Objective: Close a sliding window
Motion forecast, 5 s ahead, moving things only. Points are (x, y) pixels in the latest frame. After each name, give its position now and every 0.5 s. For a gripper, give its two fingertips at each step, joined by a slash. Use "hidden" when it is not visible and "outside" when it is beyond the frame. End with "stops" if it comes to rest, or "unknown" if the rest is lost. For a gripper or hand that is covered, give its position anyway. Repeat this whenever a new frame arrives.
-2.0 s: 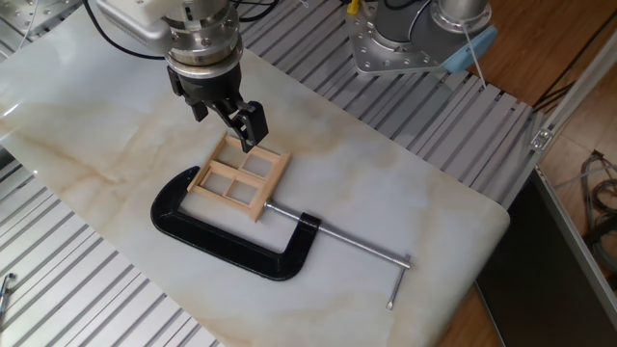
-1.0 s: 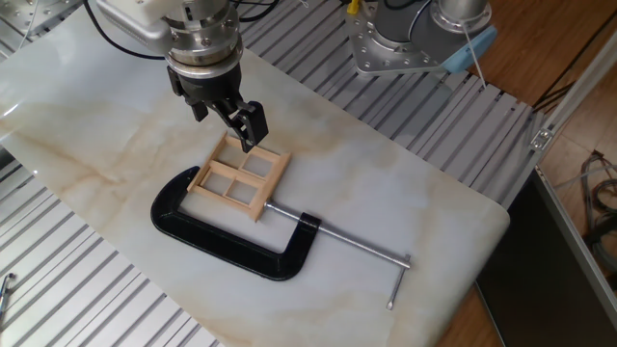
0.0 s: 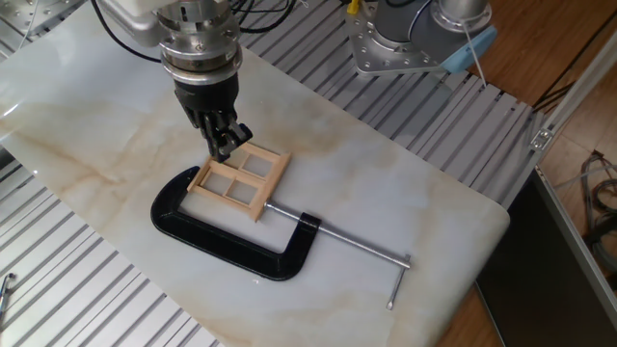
gripper: (222, 154)/(221, 154) (222, 157)/(221, 157) (229, 156)/(229, 156) (239, 157)/(238, 157) (242, 158)/(242, 157) (243, 158)/(243, 158) (244, 150)/(244, 150) (251, 138)/(251, 138) (255, 136)/(254, 136) (252, 145)/(252, 144) (252, 149)/(252, 148)

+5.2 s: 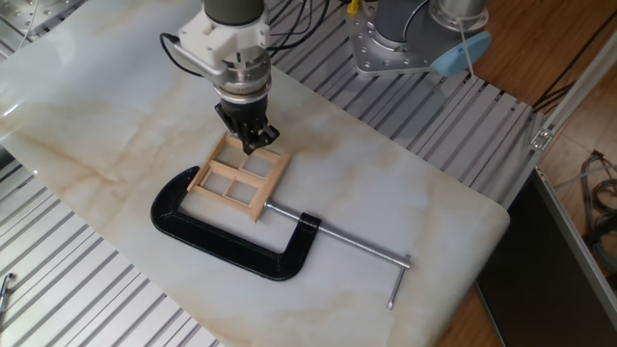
gripper: (251, 151)/(251, 151) (250, 155)/(249, 155) (249, 159)/(249, 159) (250, 162)/(250, 162) (251, 163)/(250, 162) (251, 163)/(250, 162) (251, 163)/(251, 163) (250, 163)/(250, 162) (248, 161)/(248, 161) (244, 159)/(244, 159) (240, 157)/(240, 157)

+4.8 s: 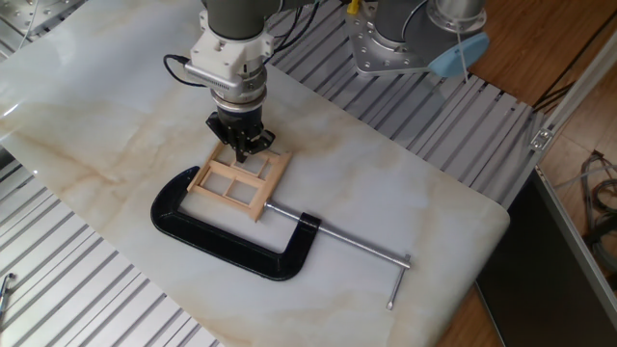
wooden sliding window sash: (250, 164) (247, 163) (246, 162) (244, 162) (242, 161) (238, 160) stops
gripper: (242, 158)/(242, 158) (238, 156)/(238, 156) (237, 155)/(236, 155) (234, 154)/(234, 154) (232, 153)/(231, 153) (228, 152)/(228, 152) (224, 150)/(224, 150) (220, 149)/(220, 149) (224, 151)/(224, 151) (233, 154)/(233, 154) (234, 151)/(233, 151)

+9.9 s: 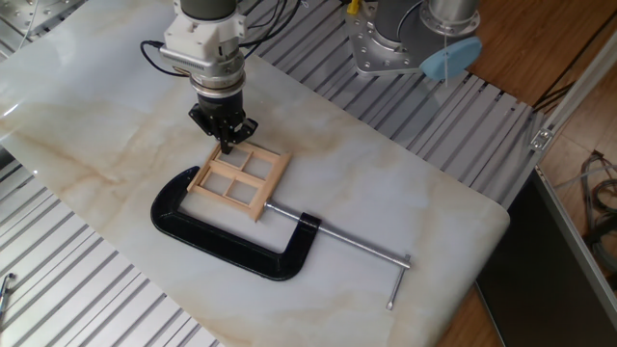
gripper: (229, 152)/(229, 151) (229, 152)/(229, 152) (229, 153)/(229, 153) (225, 152)/(224, 151) (221, 150)/(220, 150) (225, 150)/(224, 150) (229, 147)/(229, 147) (233, 136)/(232, 136) (231, 132)/(231, 131) (231, 129)/(230, 129) (226, 128)/(226, 128)

